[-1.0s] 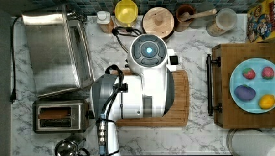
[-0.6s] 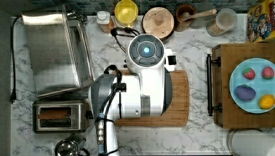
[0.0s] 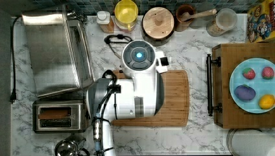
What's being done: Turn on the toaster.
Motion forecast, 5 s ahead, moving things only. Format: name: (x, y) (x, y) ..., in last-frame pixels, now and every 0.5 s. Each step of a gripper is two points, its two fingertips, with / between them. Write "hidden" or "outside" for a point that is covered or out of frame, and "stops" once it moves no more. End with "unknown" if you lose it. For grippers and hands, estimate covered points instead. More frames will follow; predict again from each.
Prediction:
gripper: (138, 77)/(135, 75) (119, 91)/(115, 90) (106, 108)/(102, 107) (96, 118)/(92, 118) (88, 117)/(84, 117) (93, 117)/(89, 117) (92, 116)/(88, 116) (92, 116)/(88, 116) (92, 116)/(89, 116) (94, 115)/(90, 115) (95, 113)/(92, 113)

